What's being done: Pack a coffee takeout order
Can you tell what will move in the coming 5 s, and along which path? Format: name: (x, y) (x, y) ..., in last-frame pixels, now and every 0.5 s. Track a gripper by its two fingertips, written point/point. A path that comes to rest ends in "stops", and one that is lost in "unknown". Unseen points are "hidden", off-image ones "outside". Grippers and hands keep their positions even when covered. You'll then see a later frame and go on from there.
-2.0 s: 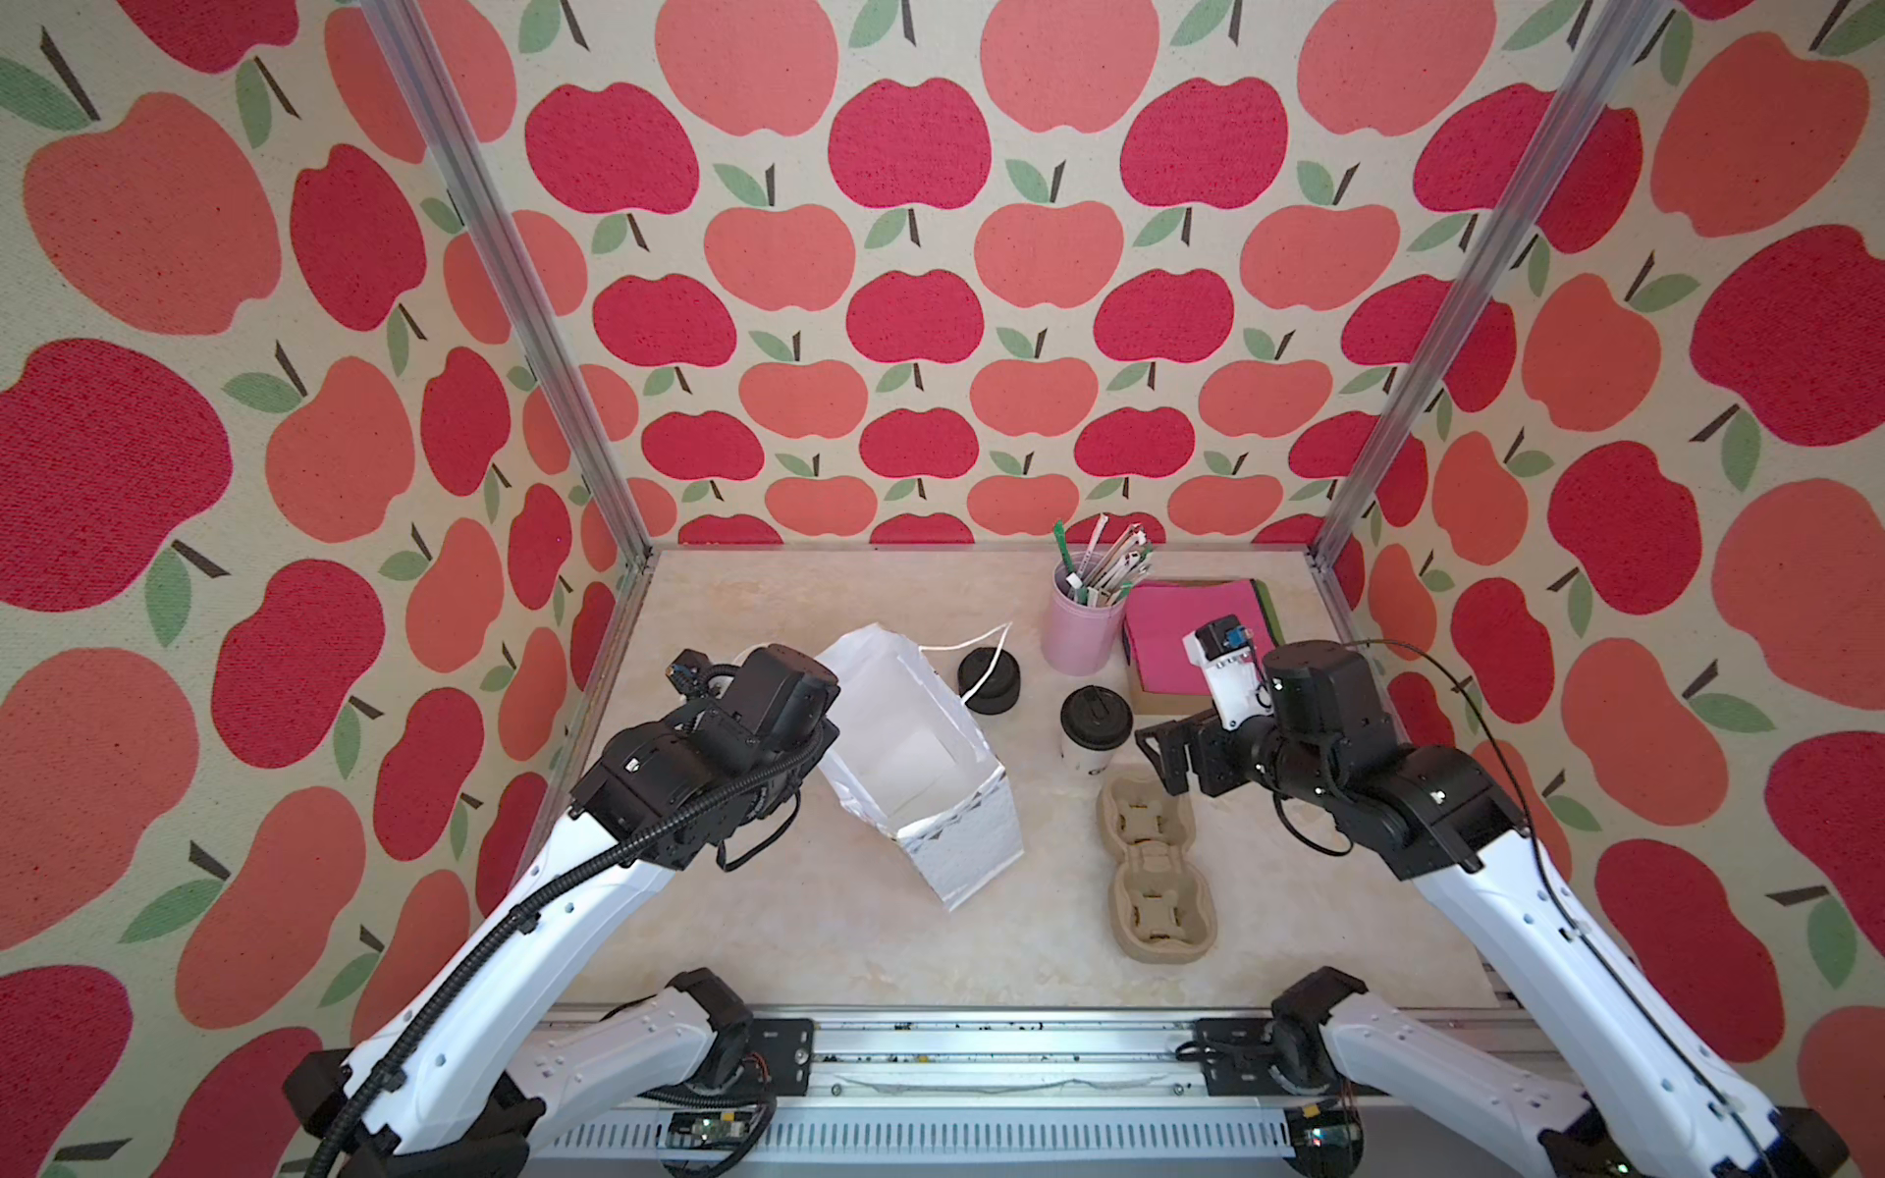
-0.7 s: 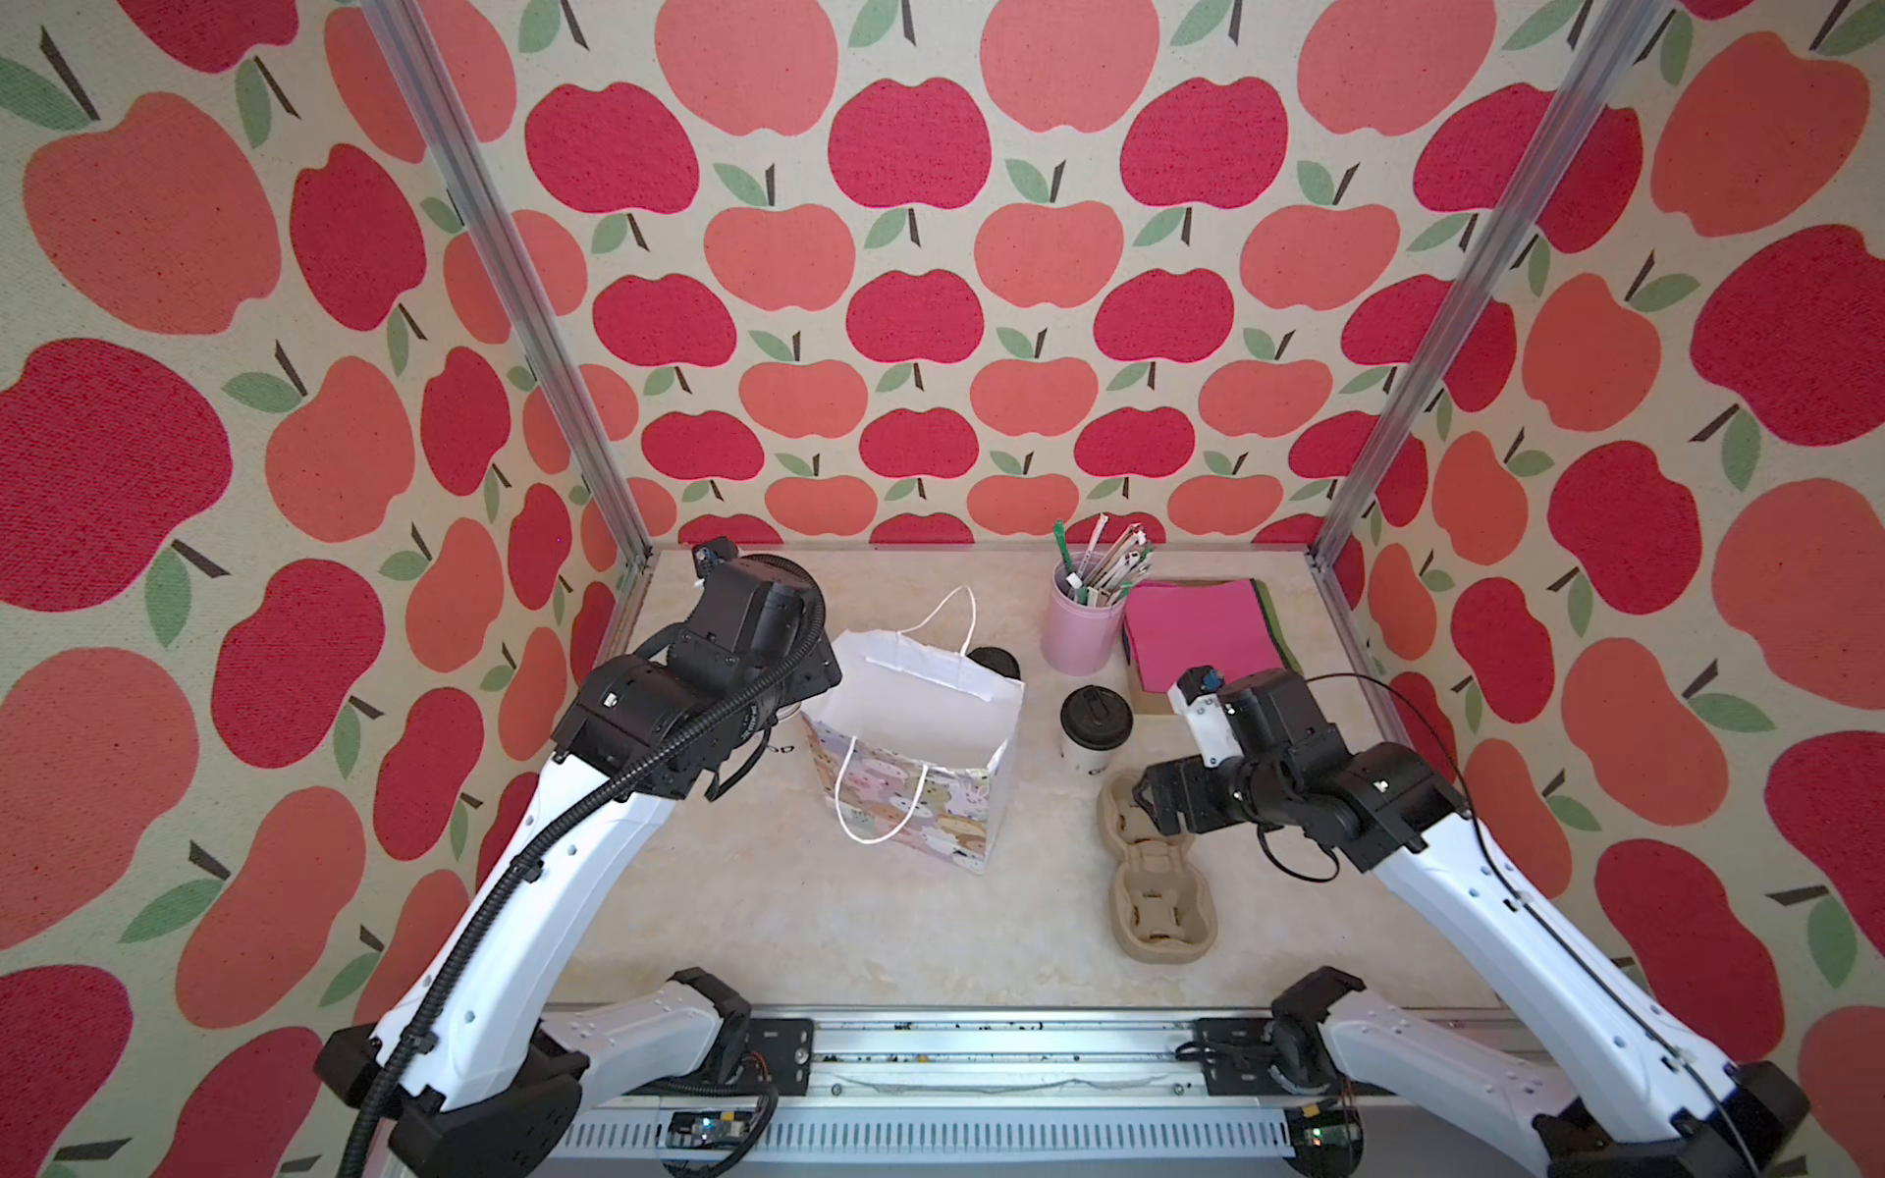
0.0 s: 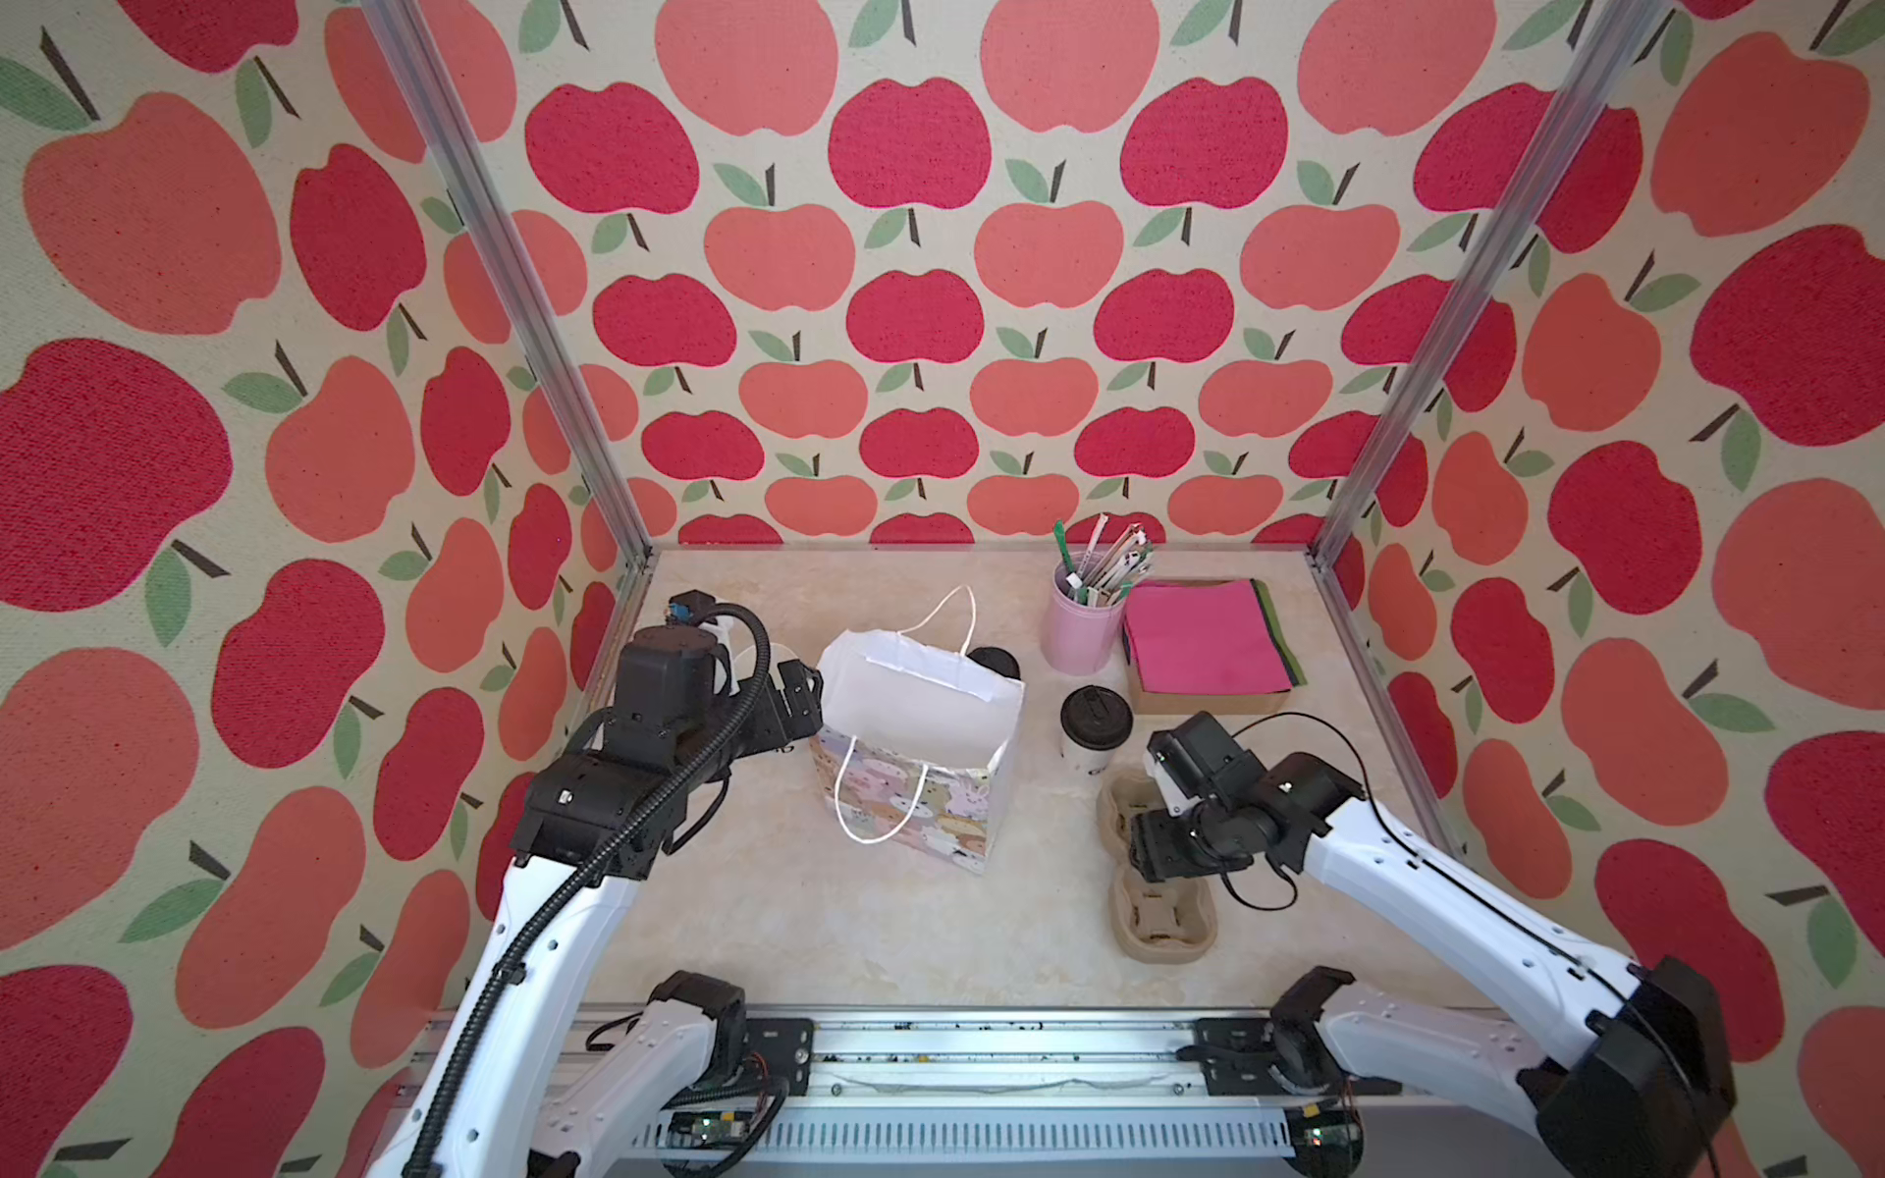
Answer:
robot's left gripper: (738, 700)/(819, 678) (747, 693)/(825, 671) (751, 695)/(827, 671) (750, 695)/(826, 671) (750, 695)/(826, 671) (750, 696)/(826, 670) (750, 698)/(826, 671) (747, 699)/(823, 673) (748, 703)/(823, 676) (809, 671)/(877, 670) (1013, 752)/(1089, 778)

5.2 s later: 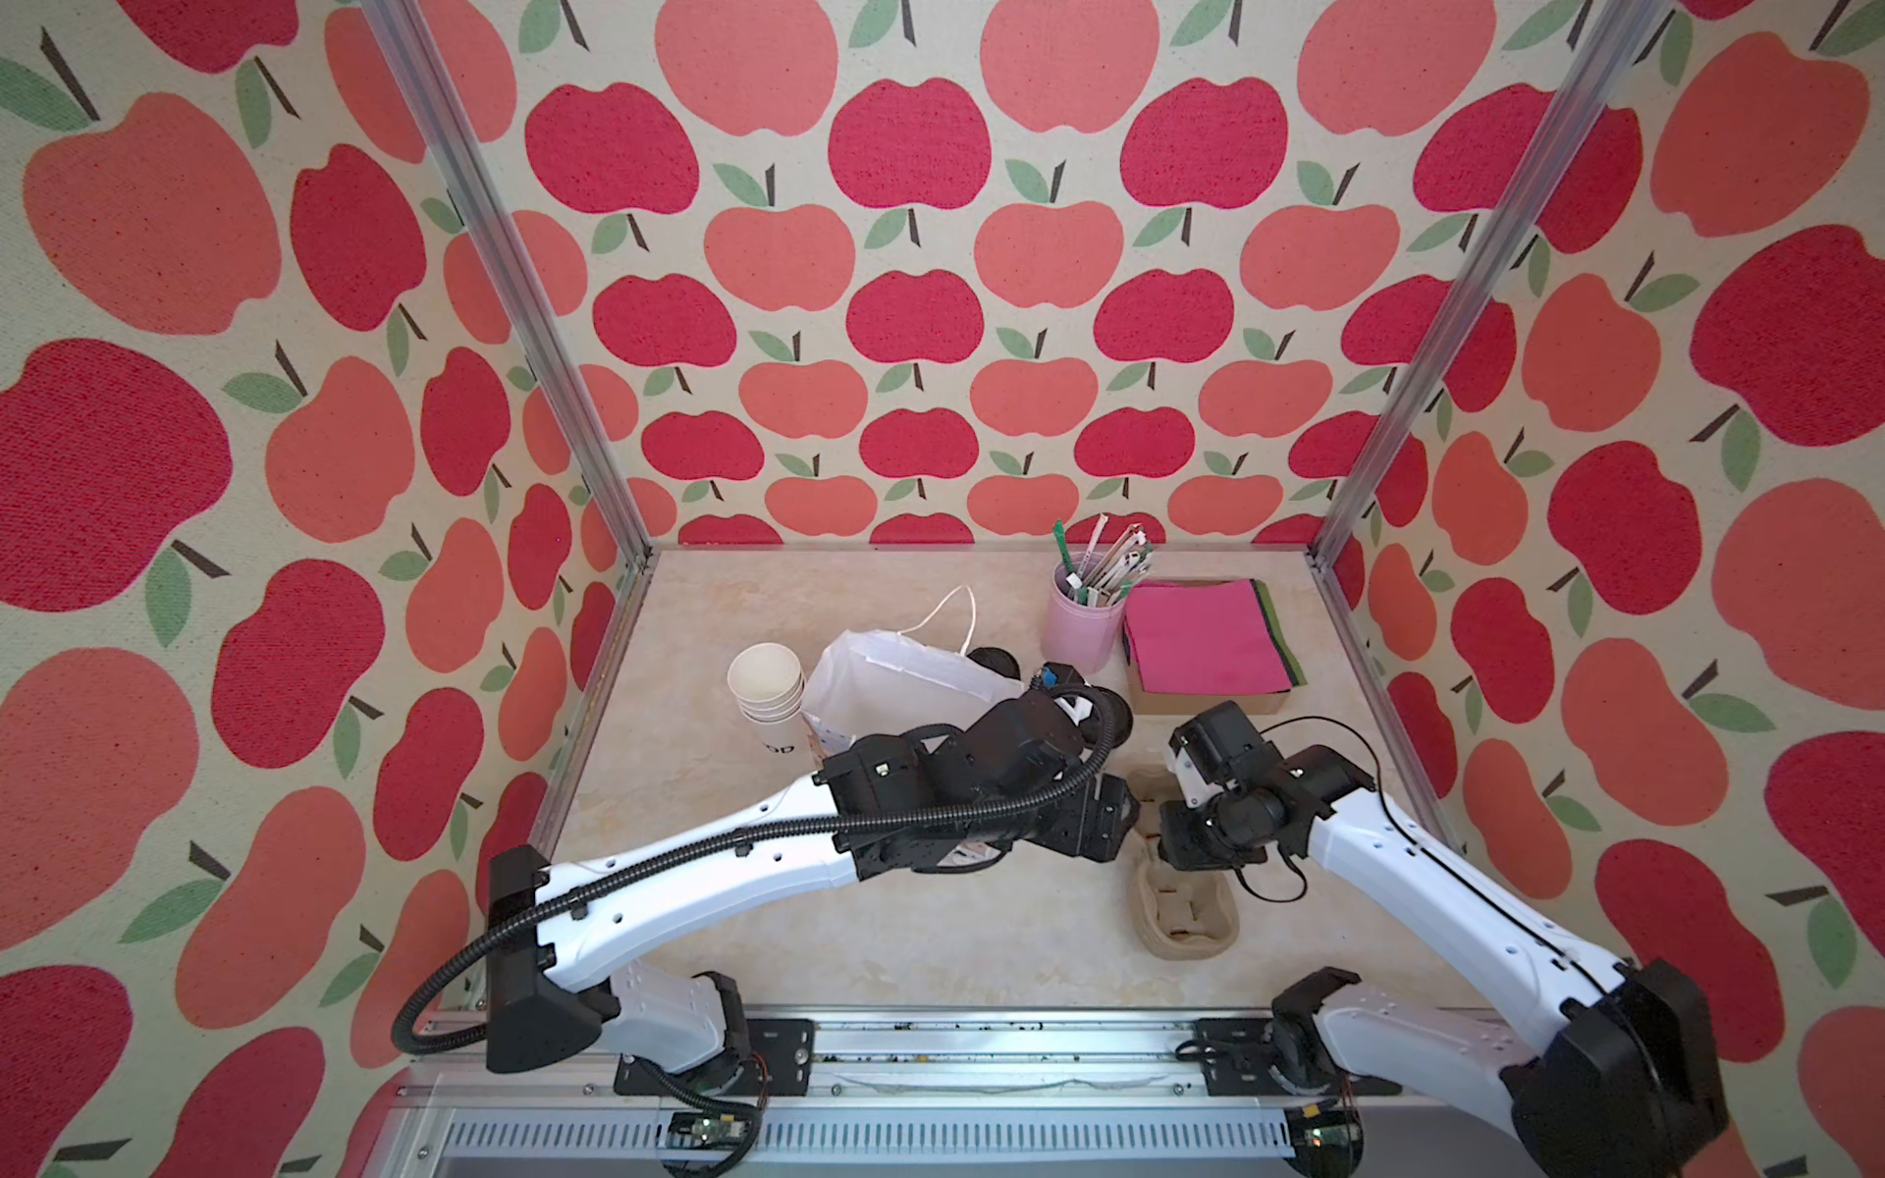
brown pulp cup carrier: (1175, 857) (1187, 863) (1187, 863) (1186, 864) (1181, 869) (1179, 863) (1175, 851) (1188, 809) (1184, 760) (1124, 706) (1055, 647)
robot's left gripper: (1059, 787)/(1136, 810) (1108, 809)/(1173, 810) (1087, 822)/(1131, 813) (1097, 832)/(1130, 822) (1103, 832)/(1133, 822) (1084, 822)/(1114, 813) (1083, 816)/(1116, 807) (1103, 754)/(1148, 743) (963, 645)/(1027, 636) (776, 676)/(844, 669) (764, 682)/(811, 678)
robot's right gripper: (1162, 852)/(1184, 852) (1171, 856)/(1193, 857) (1175, 857)/(1197, 858) (1174, 858)/(1196, 860) (1169, 864)/(1190, 866) (1168, 860)/(1189, 862) (1164, 848)/(1186, 850) (1178, 801)/(1199, 803) (1168, 759)/(1190, 757) (1110, 709)/(1130, 701) (1043, 650)/(1061, 639)

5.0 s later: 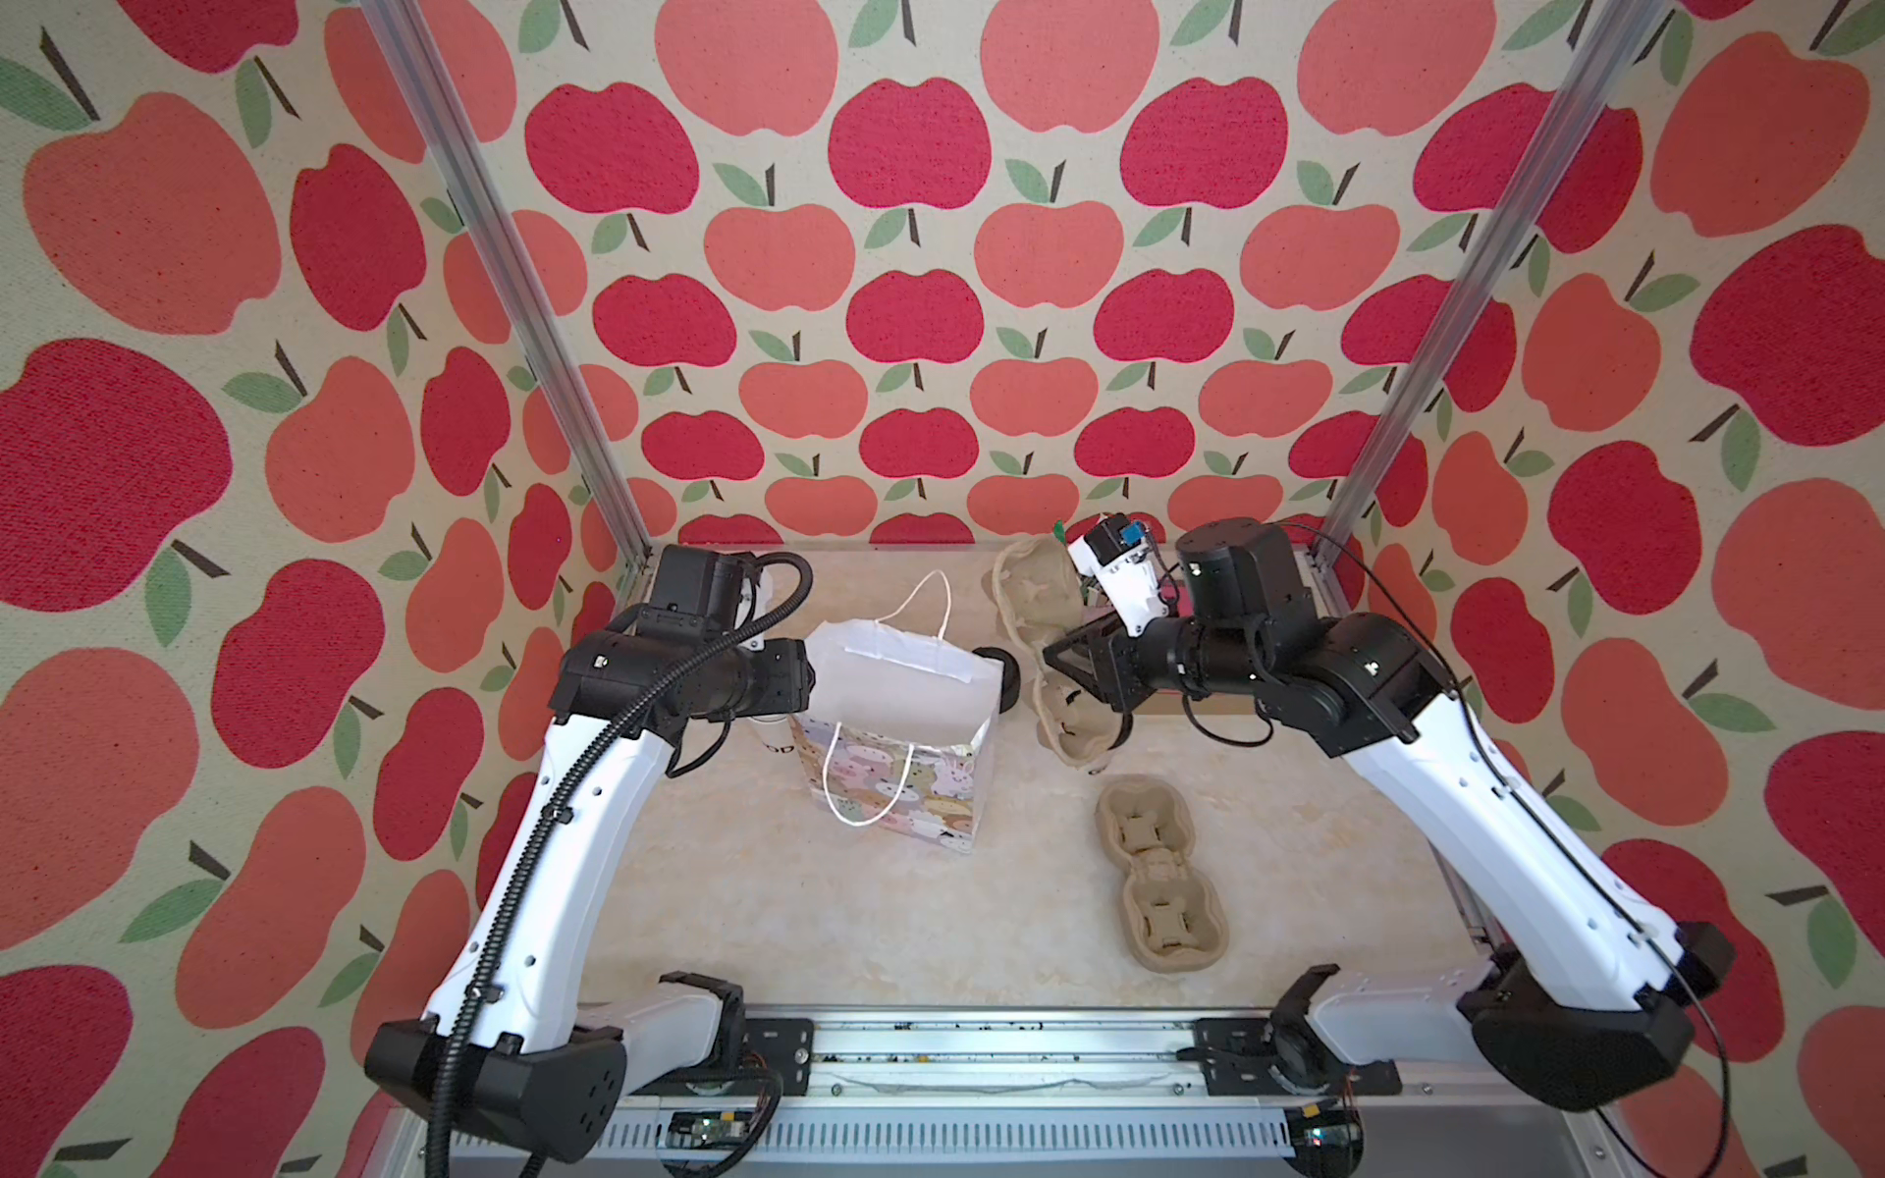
patterned paper bag with white handles: (898, 736) (898, 736) (896, 736) (884, 736) (882, 737) (887, 756) (887, 771) stops
brown pulp cup carrier: (1060, 651) (977, 598) (903, 600) (885, 653) (894, 689) (890, 730) (890, 746) (894, 766) (895, 785) (895, 796) (893, 800)
robot's left gripper: (764, 683)/(813, 678) (785, 674)/(805, 671) (792, 676)/(794, 675) (781, 677)/(783, 677) (779, 676)/(781, 676) (773, 693)/(775, 692) (772, 713)/(774, 713) stops
robot's right gripper: (1047, 654)/(1065, 643) (973, 603)/(988, 588) (897, 612)/(909, 594) (881, 667)/(891, 647) (898, 703)/(906, 681) (897, 747)/(904, 723) (895, 757)/(905, 735) (900, 779)/(909, 757) (904, 798)/(913, 776) (904, 819)/(914, 797) (902, 834)/(913, 811)

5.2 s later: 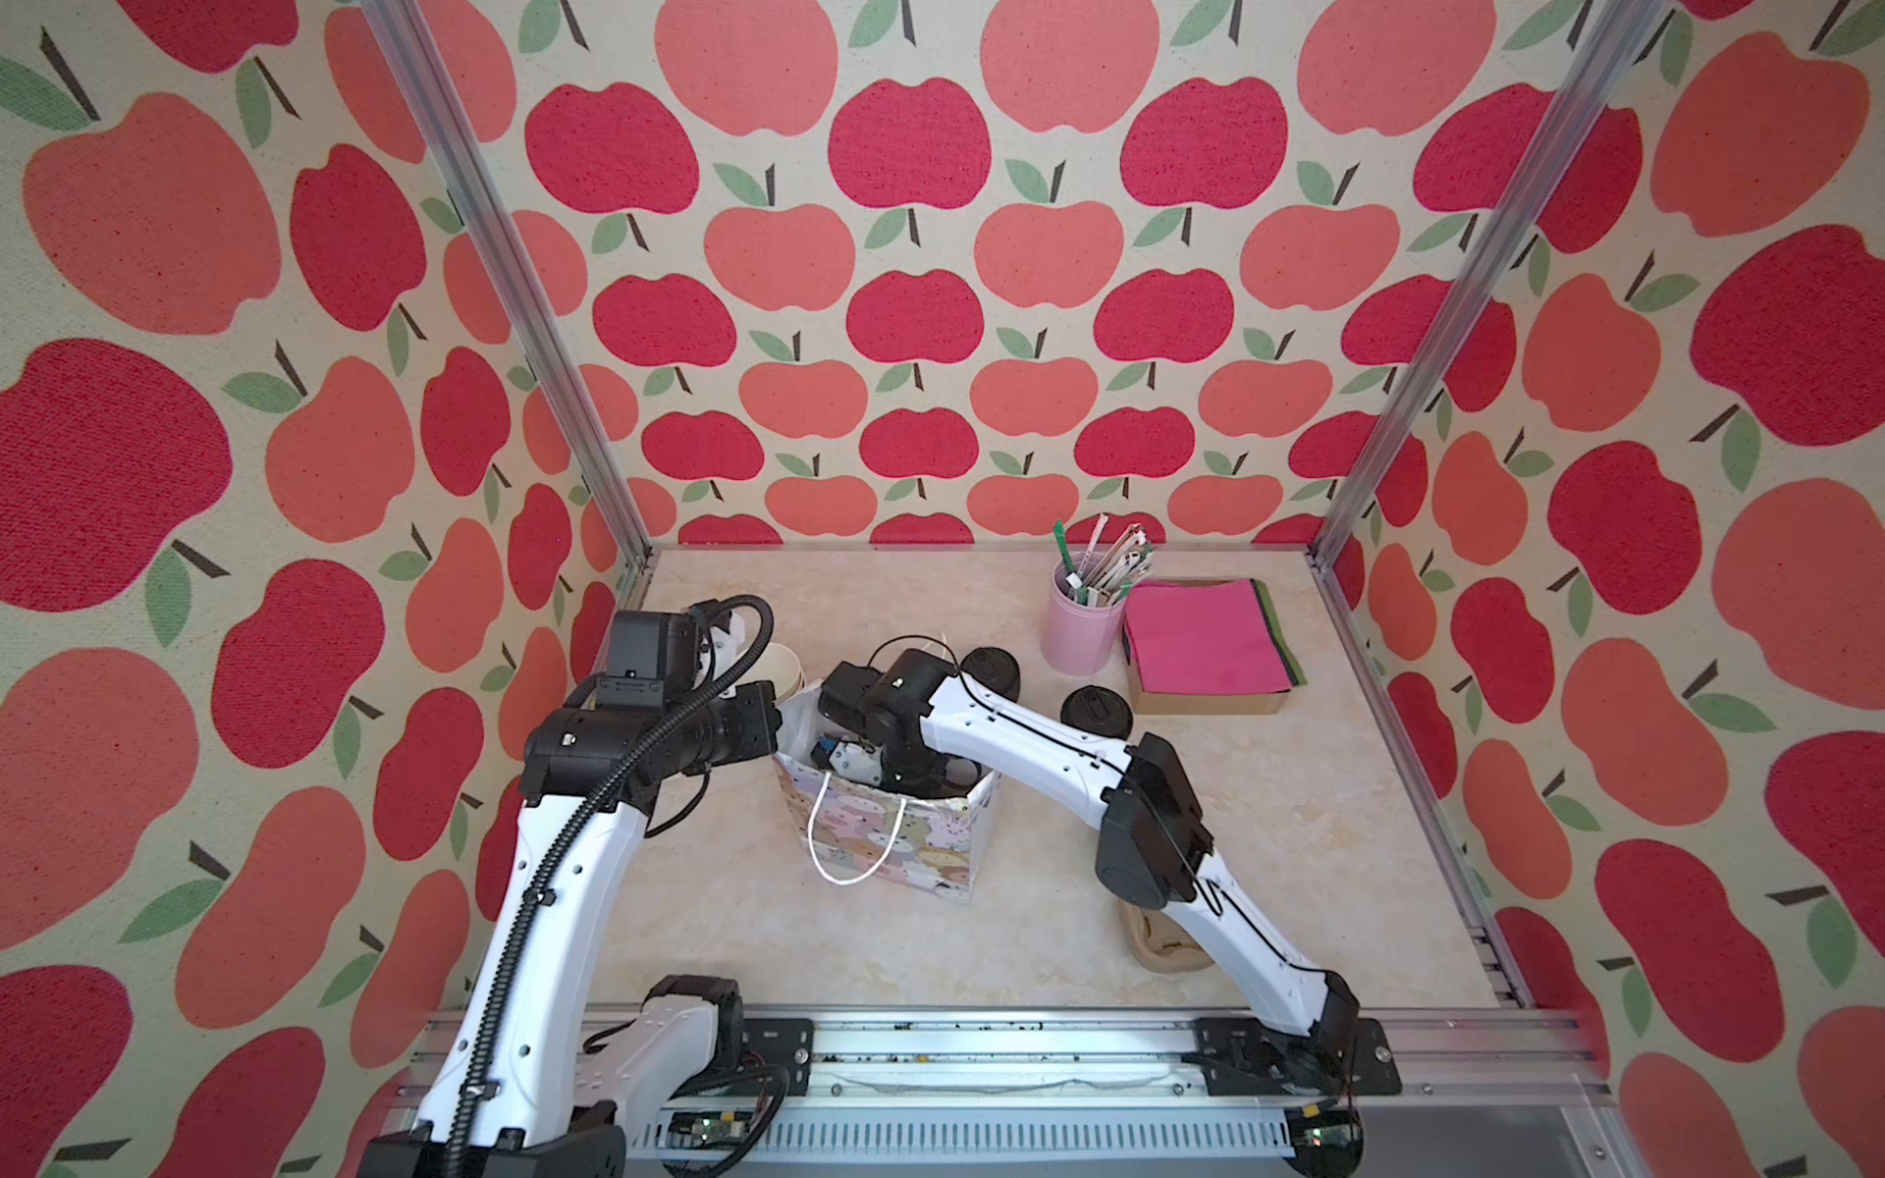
robot's left gripper: (777, 718)/(779, 718) (776, 717)/(778, 717) (775, 721)/(777, 720) (770, 728)/(772, 728) (769, 730)/(771, 730) (760, 726)/(789, 719) (744, 716)/(803, 701) stops
robot's right gripper: (900, 835)/(912, 811) (878, 831)/(906, 776) (859, 779)/(896, 703) (872, 701)/(922, 616) (1060, 661)/(1133, 620) (1087, 696)/(1156, 668) (1077, 710)/(1137, 687) (1073, 715)/(1128, 691) (1069, 724)/(1120, 698) stops

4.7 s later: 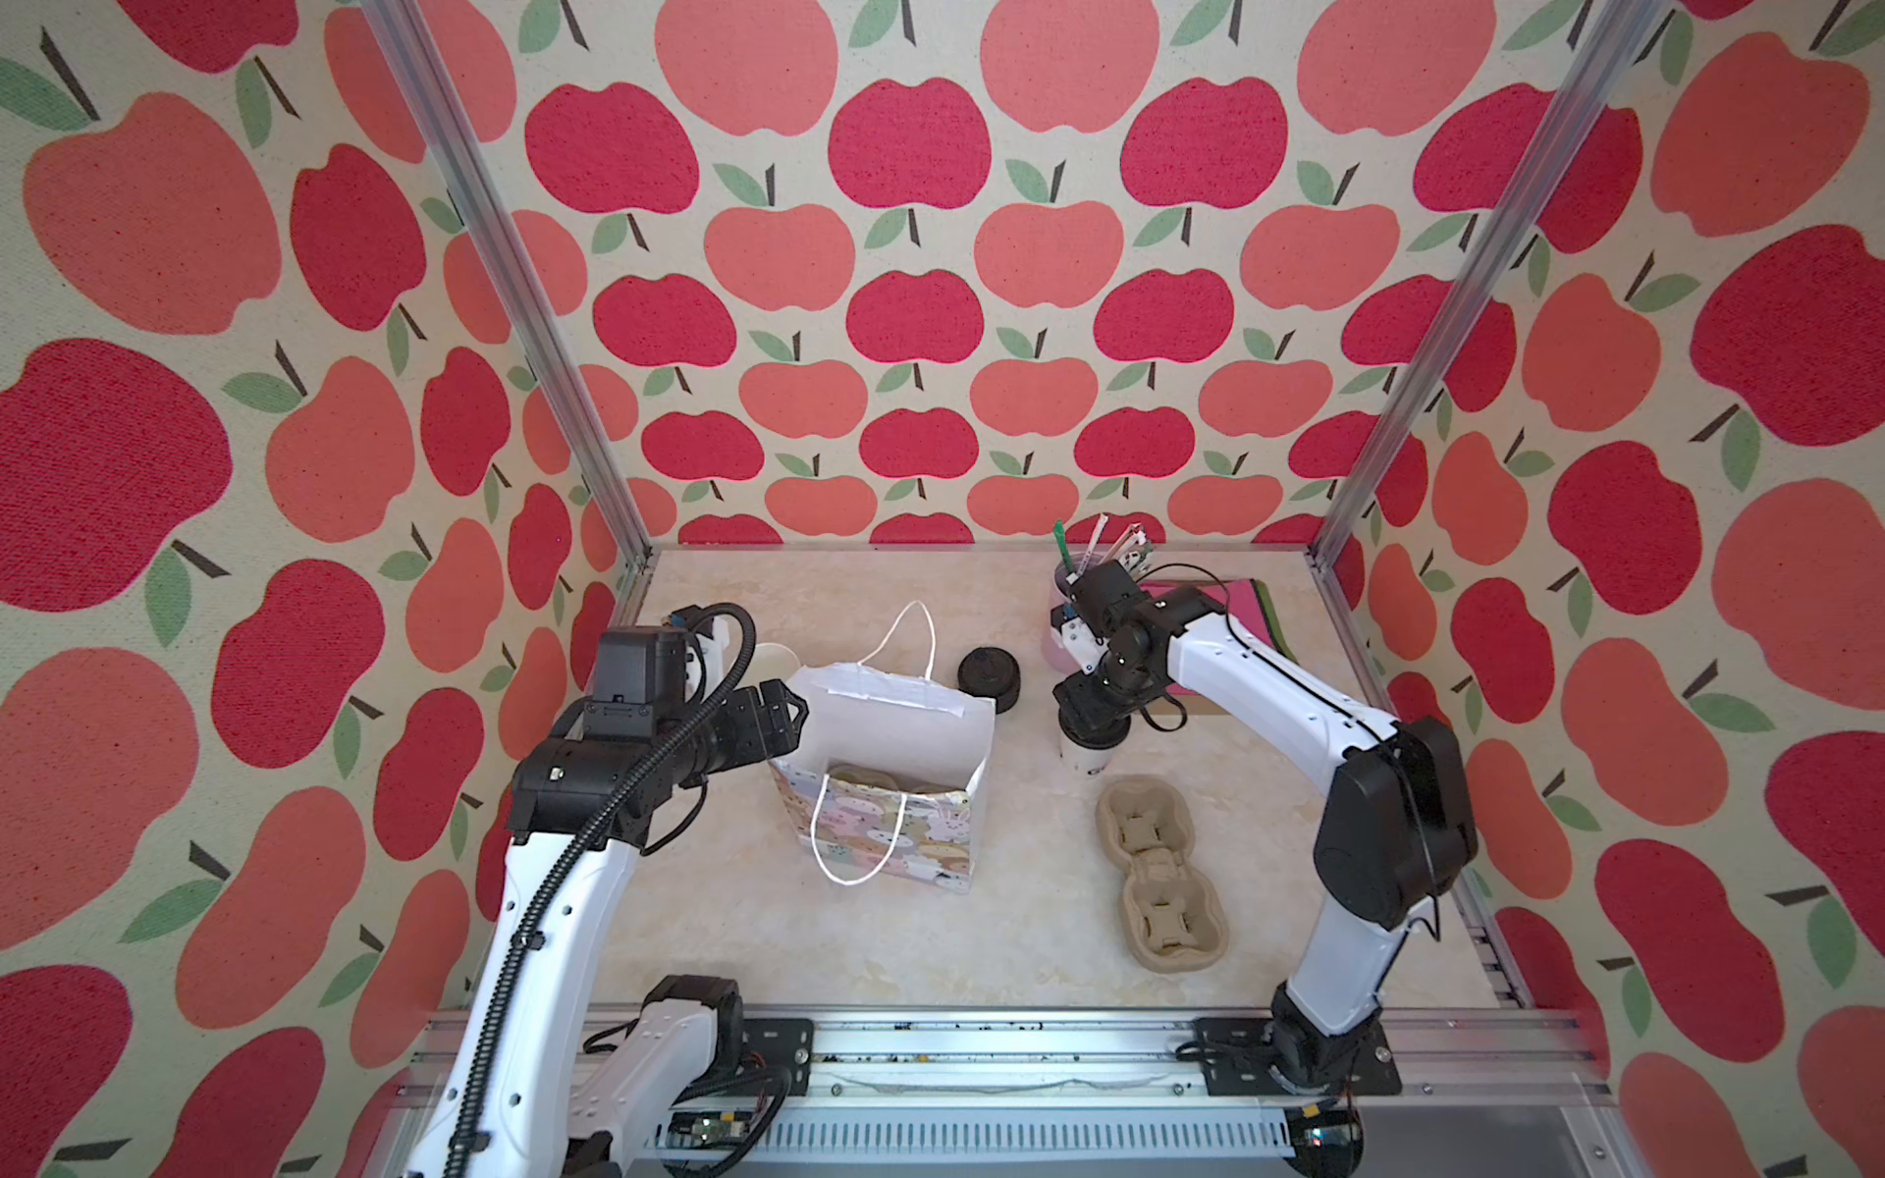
white coffee cup with black lid: (1093, 730) (1086, 715) (1079, 699) (1072, 683) (1022, 645) (978, 657) (939, 708) (916, 747) (917, 766) (920, 778) (925, 786)
robot's left gripper: (739, 726)/(805, 707) (738, 730)/(804, 712) (737, 730)/(803, 712) (742, 727)/(793, 713) (762, 721)/(778, 717) (773, 714)/(775, 713) stops
robot's right gripper: (1069, 725)/(1115, 701) (1071, 726)/(1115, 703) (1074, 728)/(1118, 704) (1057, 684)/(1103, 655) (1031, 647)/(1076, 609) (980, 668)/(1019, 615) (917, 727)/(948, 671) (907, 760)/(933, 706) (907, 779)/(931, 726) (907, 788)/(930, 737) (911, 801)/(933, 752)

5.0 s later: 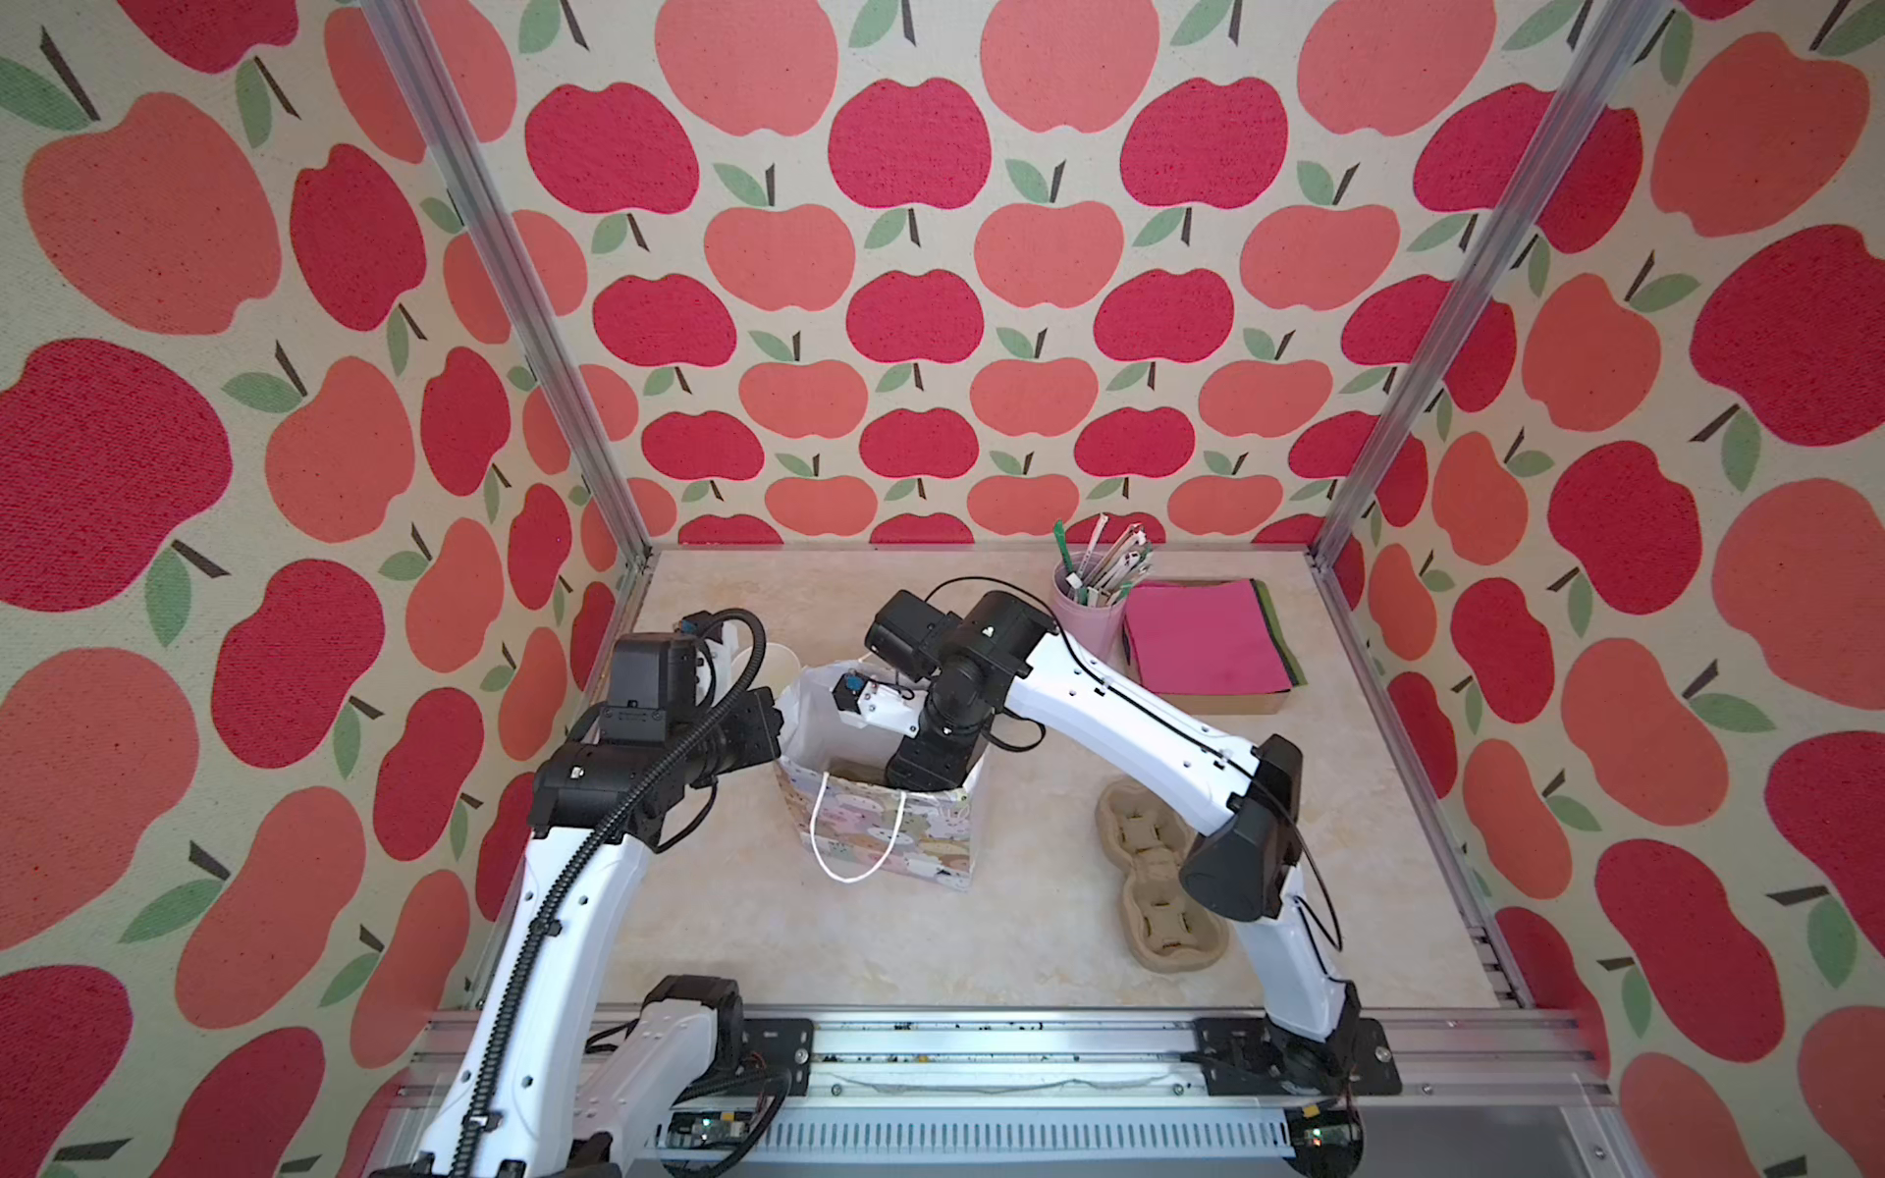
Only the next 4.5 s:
robot's right gripper: (910, 800)/(932, 751) (918, 817)/(938, 769) (920, 825)/(939, 777) (918, 827)/(938, 779) (917, 827)/(936, 777) (900, 823)/(924, 756) (883, 818)/(910, 743) (860, 802)/(893, 729) (847, 779)/(885, 706) (848, 752)/(889, 674)

